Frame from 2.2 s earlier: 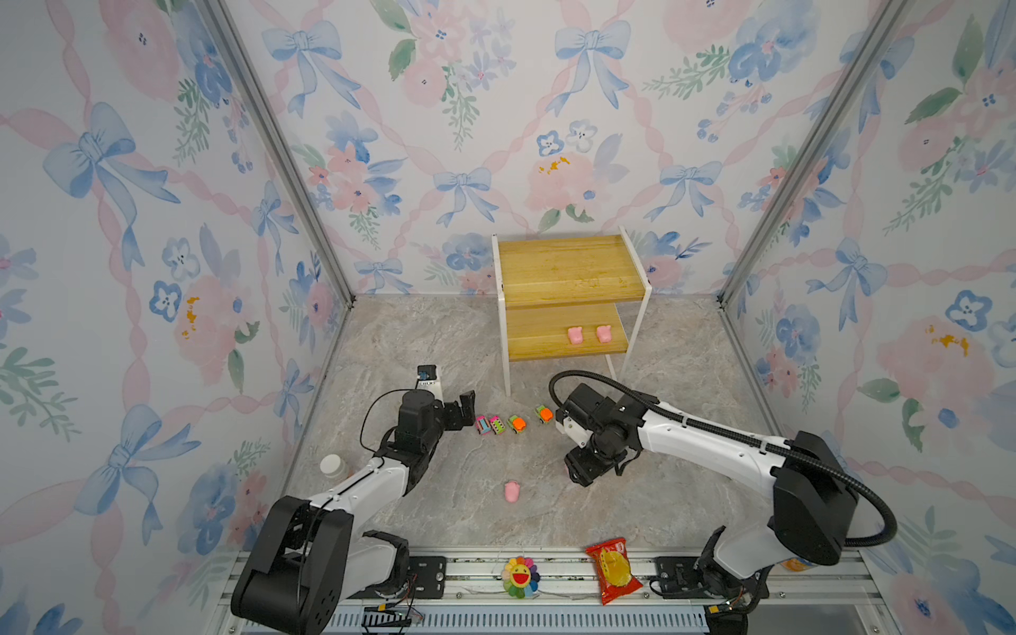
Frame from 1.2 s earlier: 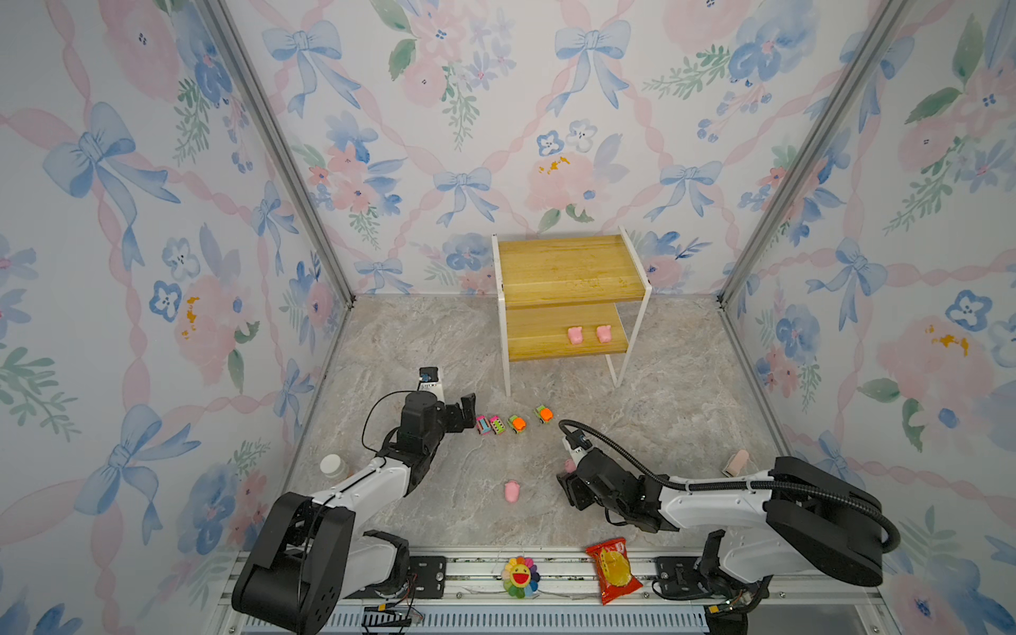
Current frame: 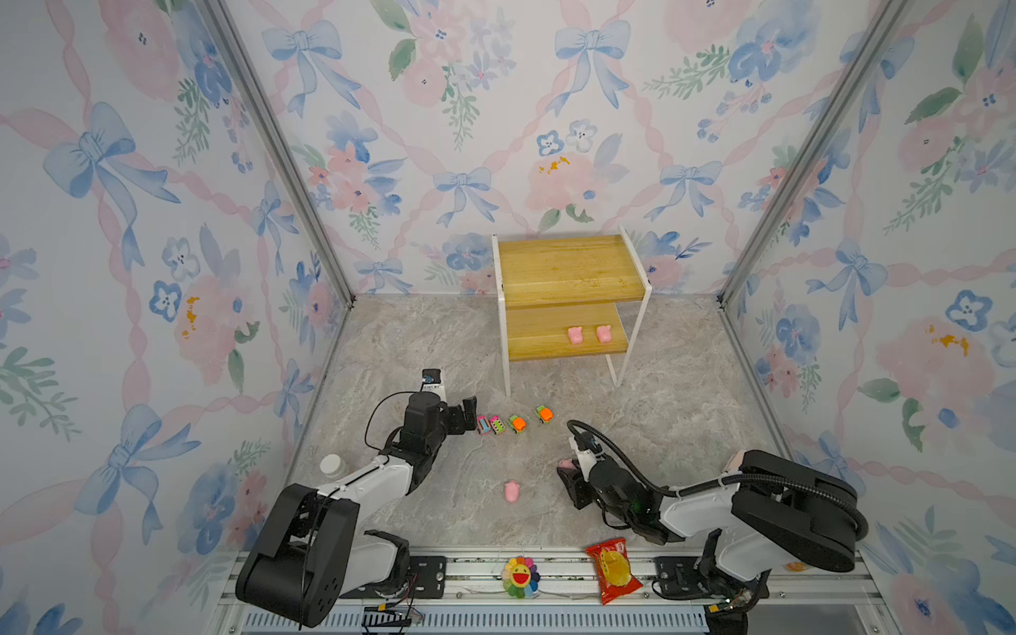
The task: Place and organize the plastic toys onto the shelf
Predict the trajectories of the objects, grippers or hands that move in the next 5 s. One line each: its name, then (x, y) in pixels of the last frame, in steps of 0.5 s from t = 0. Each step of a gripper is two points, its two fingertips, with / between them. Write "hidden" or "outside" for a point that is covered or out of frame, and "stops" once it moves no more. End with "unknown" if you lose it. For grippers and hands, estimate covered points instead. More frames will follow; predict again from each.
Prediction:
pink toy pig: (568, 467) (568, 467) (568, 467) (581, 446) (572, 398) (559, 354) (551, 343) stops
right gripper: (559, 468)/(576, 467) (562, 470)/(575, 465) (564, 471)/(575, 465) (576, 449)/(587, 443) (567, 401)/(578, 396) (554, 357)/(565, 352) (544, 346)/(557, 343) stops

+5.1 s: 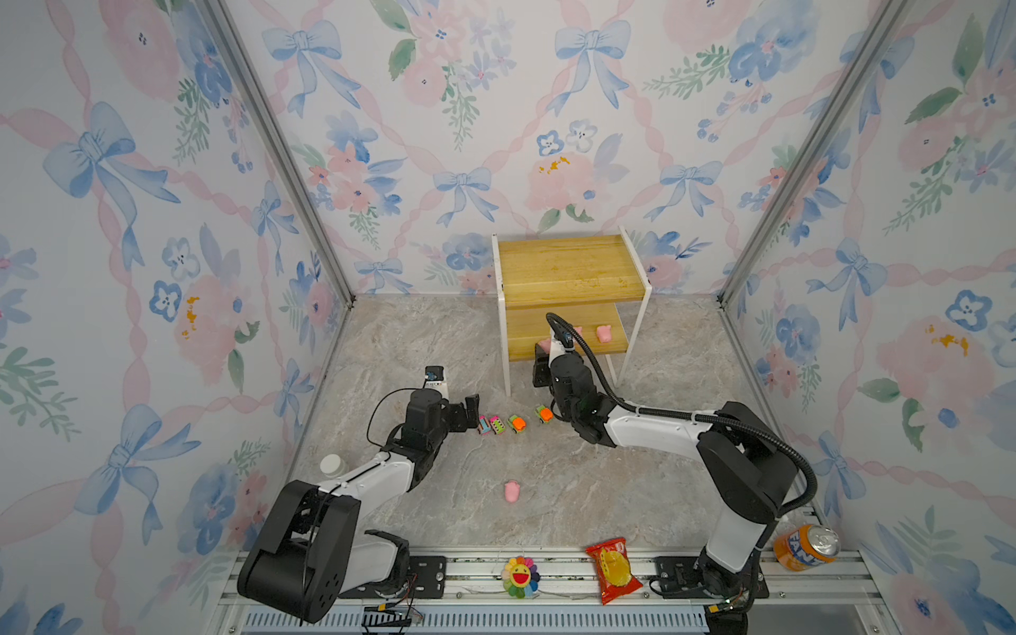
right gripper: (537, 346)/(556, 346) (542, 358)/(563, 358) (548, 371)/(570, 369) (568, 394)/(587, 389) (583, 406)/(599, 398) (564, 381)/(579, 377) (552, 362)/(563, 360) (549, 351)/(558, 351) stops

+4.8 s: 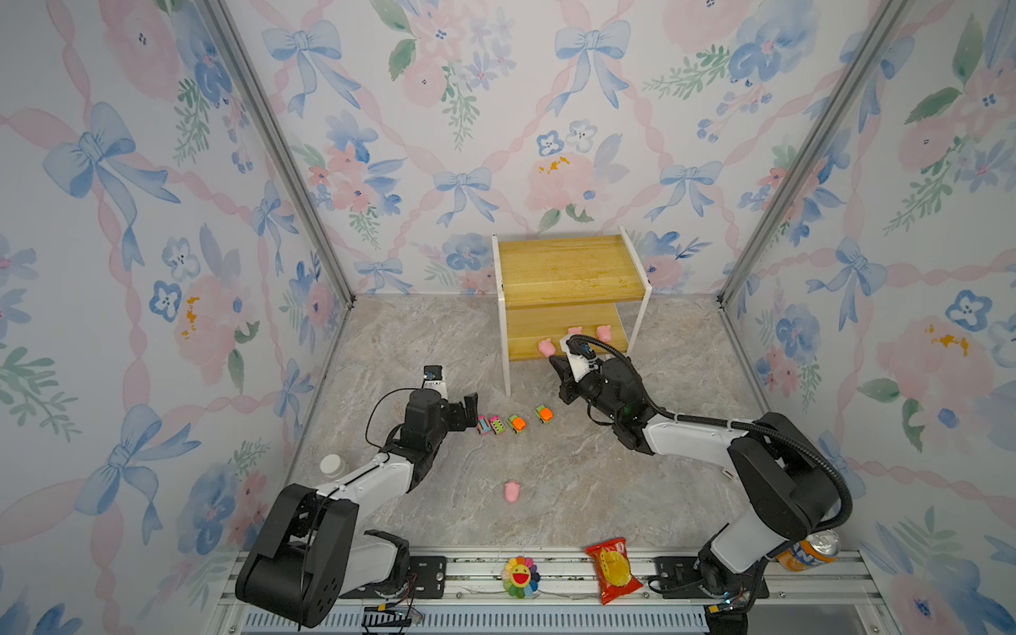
right gripper: (549, 357)/(557, 354) (543, 356)/(552, 351) (546, 360)/(556, 356) (551, 441)/(562, 437) (531, 474)/(545, 466) (512, 506)/(529, 496) (516, 500)/(530, 488) (525, 484)/(535, 471) (518, 487)/(529, 473) (510, 487)/(522, 470) (507, 481)/(521, 467)

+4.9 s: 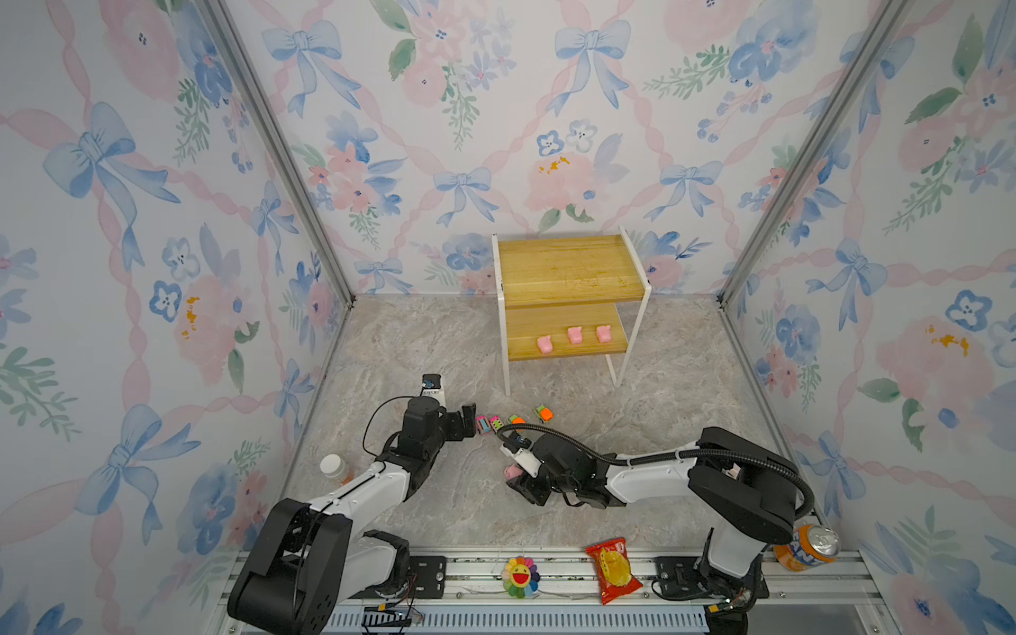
pink toy pig: (514, 473) (514, 472) (514, 458) (518, 394) (528, 364) (524, 348) stops
right gripper: (506, 481)/(521, 467) (509, 479)/(520, 467) (511, 465)/(520, 454) (514, 400)/(524, 391) (523, 369)/(534, 363) (519, 352)/(530, 348) (515, 348)/(526, 342) stops

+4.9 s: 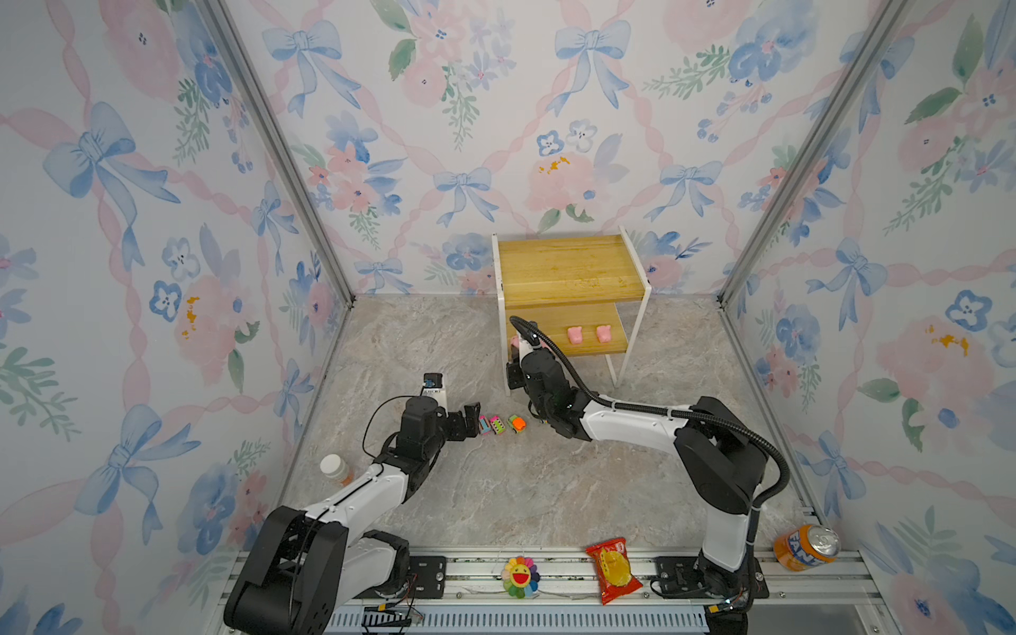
right gripper: (511, 348)/(524, 343) (510, 350)/(527, 345) (510, 356)/(528, 350) (510, 364)/(529, 357) (532, 386)/(550, 381) (556, 434)/(572, 425) (559, 447)/(575, 436) (556, 438)/(570, 425) (544, 426)/(560, 413) (538, 418)/(553, 406) (538, 415)/(552, 406)

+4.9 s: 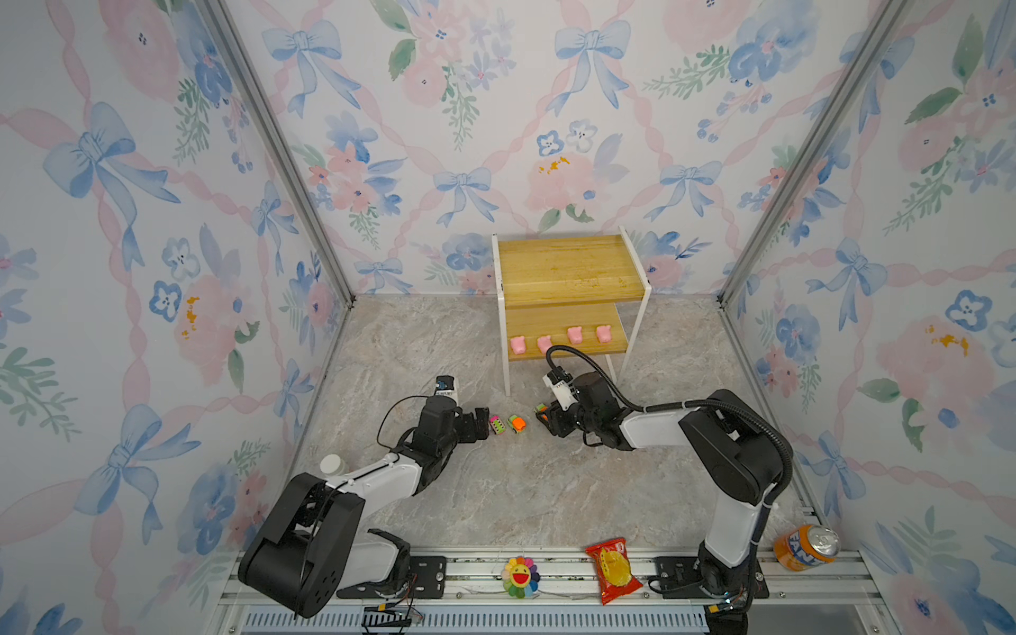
orange and green toy truck: (544, 413) (549, 409) (557, 381) (582, 302) (616, 244) hidden (614, 271) stops
right gripper: (537, 416)/(551, 406) (541, 413)/(555, 404) (549, 386)/(562, 376) (575, 307)/(589, 296) (609, 258)/(621, 249) (610, 273)/(621, 265) (610, 279)/(622, 263) (609, 328)/(628, 317) (571, 391)/(592, 383) (517, 430)/(534, 419) (512, 428)/(527, 416)

